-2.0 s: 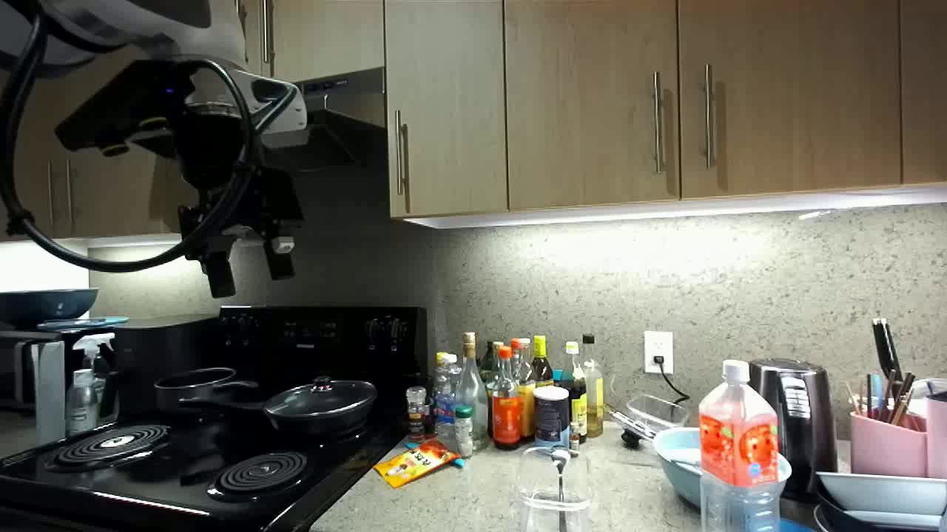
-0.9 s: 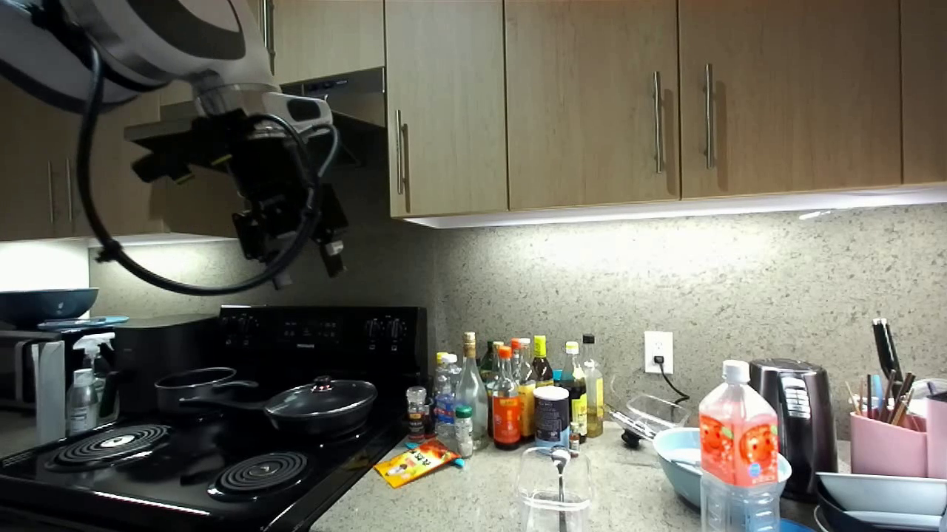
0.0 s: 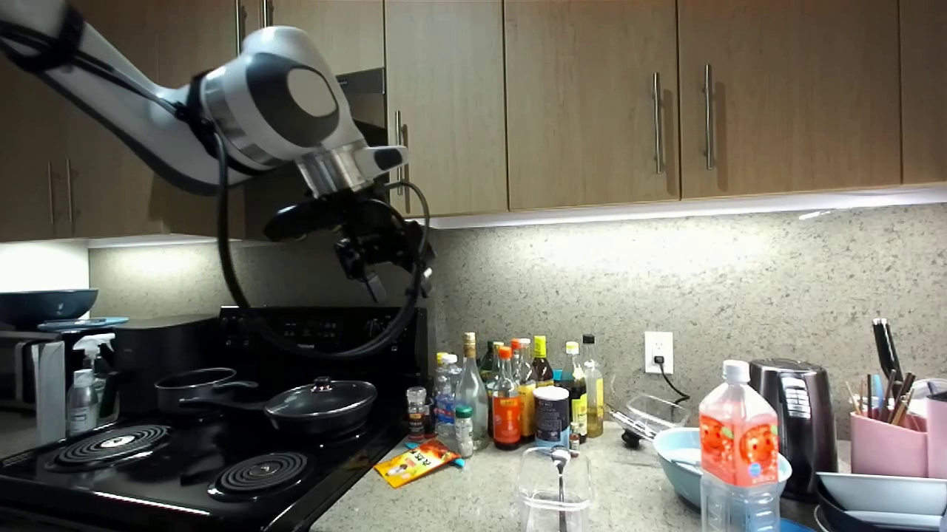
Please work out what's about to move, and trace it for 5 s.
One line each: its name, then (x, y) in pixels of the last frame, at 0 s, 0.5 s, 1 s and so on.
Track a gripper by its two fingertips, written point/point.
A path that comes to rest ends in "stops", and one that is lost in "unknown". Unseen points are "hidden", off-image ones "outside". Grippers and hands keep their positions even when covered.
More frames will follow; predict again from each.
gripper: (427, 294)/(384, 299) (480, 329)/(436, 332) (494, 346)/(451, 345) (522, 358)/(481, 355) (530, 344)/(489, 342) (537, 341)/(499, 340) (557, 402)/(518, 393) (578, 452)/(537, 442) (579, 465)/(539, 454) (581, 482)/(539, 472) (567, 471)/(523, 463)

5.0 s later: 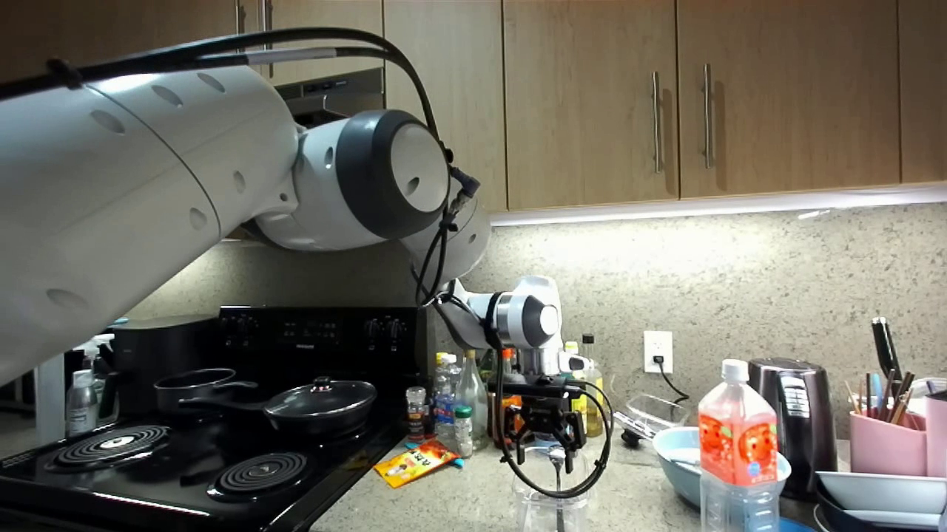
clear plastic container: (550, 492) (552, 492) (555, 494) (555, 497) (547, 492) (547, 492) (550, 493) (571, 501) (591, 504) stops
metal fork: (559, 492) (559, 492) (562, 494) (562, 497) (556, 495) (555, 495) (558, 496) (582, 503) (603, 505) (598, 505) (595, 505)
gripper: (567, 471)/(523, 463) (573, 477)/(528, 469) (582, 499)/(535, 488) (581, 504)/(534, 492) (562, 501)/(528, 493) (553, 497)/(542, 494) (551, 500)/(544, 498) (593, 526)/(563, 517) (607, 528)/(575, 519) (601, 529)/(589, 525) (597, 530)/(596, 529)

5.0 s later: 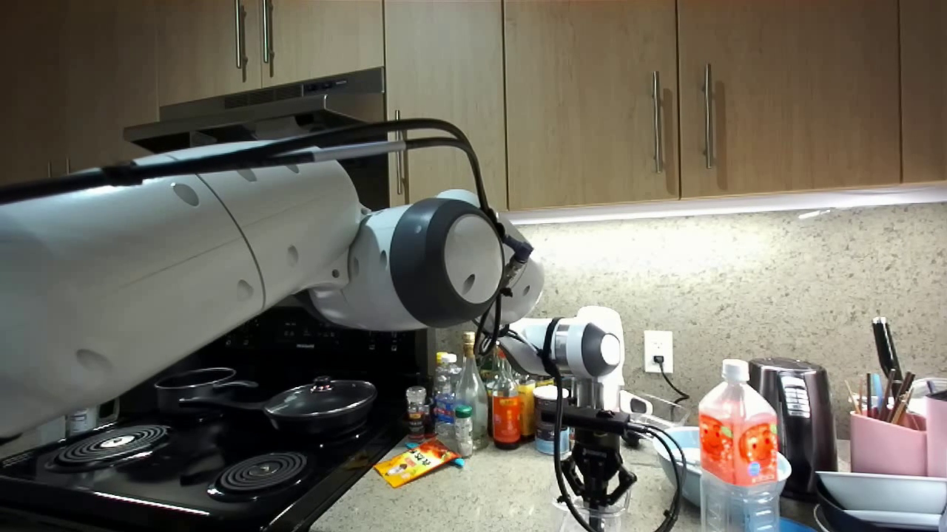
clear plastic container: (592, 502) (588, 493) (579, 488) stops
metal fork: (595, 505) (606, 495) (601, 488) stops
gripper: (597, 530)/(596, 529) (603, 486)/(583, 482) (593, 432)/(556, 431) (601, 441)/(561, 438) (607, 464)/(569, 458) (606, 467)/(568, 460) (599, 484)/(561, 472) (582, 483)/(563, 474) (577, 476)/(567, 472) (601, 466)/(573, 456) (611, 467)/(572, 454)

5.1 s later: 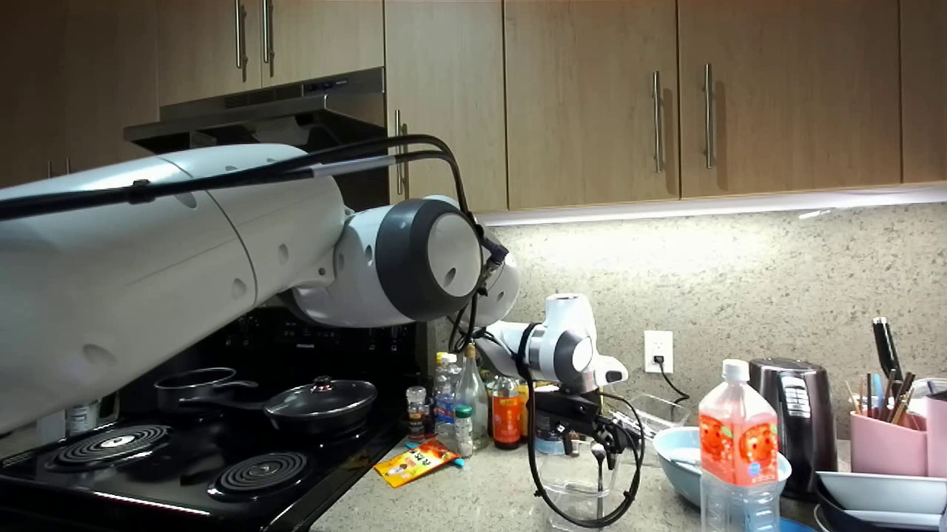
clear plastic container: (574, 488) (575, 488) (593, 486) (599, 486) (599, 486) (599, 486) (598, 486) (598, 484) stops
metal fork: (599, 486) (600, 486) (617, 489) (620, 489) (620, 489) (620, 489) (619, 488) (617, 485) stops
gripper: (611, 467)/(571, 454) (611, 467)/(571, 454) (636, 462)/(594, 449) (680, 455)/(634, 440) (672, 449)/(628, 435) (664, 456)/(622, 442) (648, 459)/(608, 449) (650, 450)/(612, 444) (646, 419)/(613, 417) (639, 413)/(610, 413) (638, 416)/(610, 416)

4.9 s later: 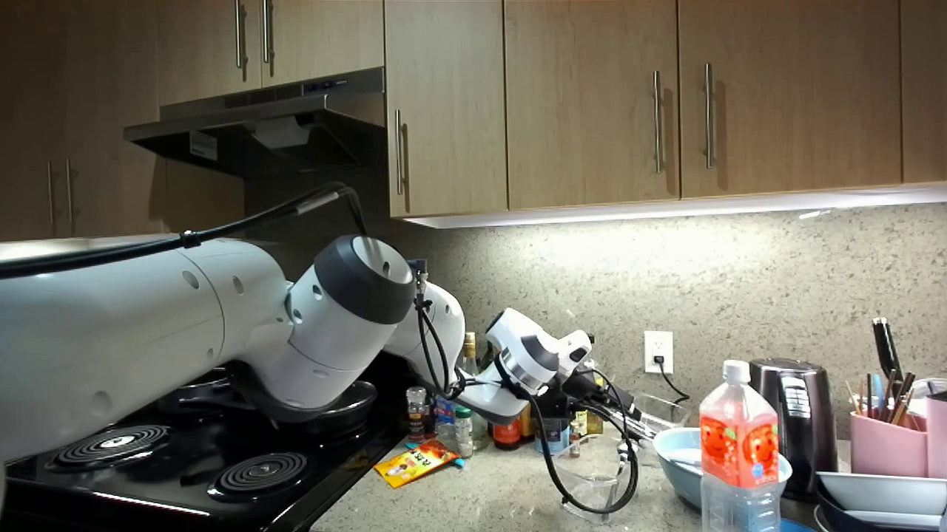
gripper: (638, 417)/(610, 417) (643, 406)/(617, 406) (637, 420)/(612, 417) (614, 438)/(590, 434) (611, 443)/(586, 437) (620, 441)/(593, 432) (624, 445)/(596, 436) (627, 453)/(600, 444) (627, 463)/(600, 452) stops

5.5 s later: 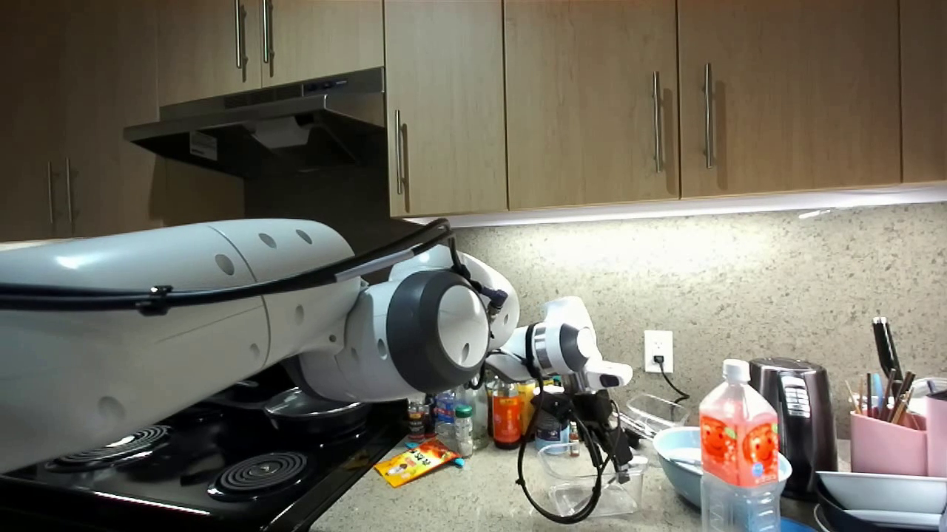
metal fork: (605, 480) (602, 482) (601, 483) (603, 474) (590, 468) (591, 468) (595, 465) (600, 462) stops
gripper: (624, 483)/(601, 467) (616, 481)/(601, 469) (605, 475)/(602, 472) (606, 445)/(605, 444) (587, 385)/(586, 384) (594, 375)/(593, 375) (575, 383)/(574, 383) (583, 387)/(580, 387) (642, 389)/(630, 388) (650, 411)/(632, 409) (646, 432)/(629, 428)

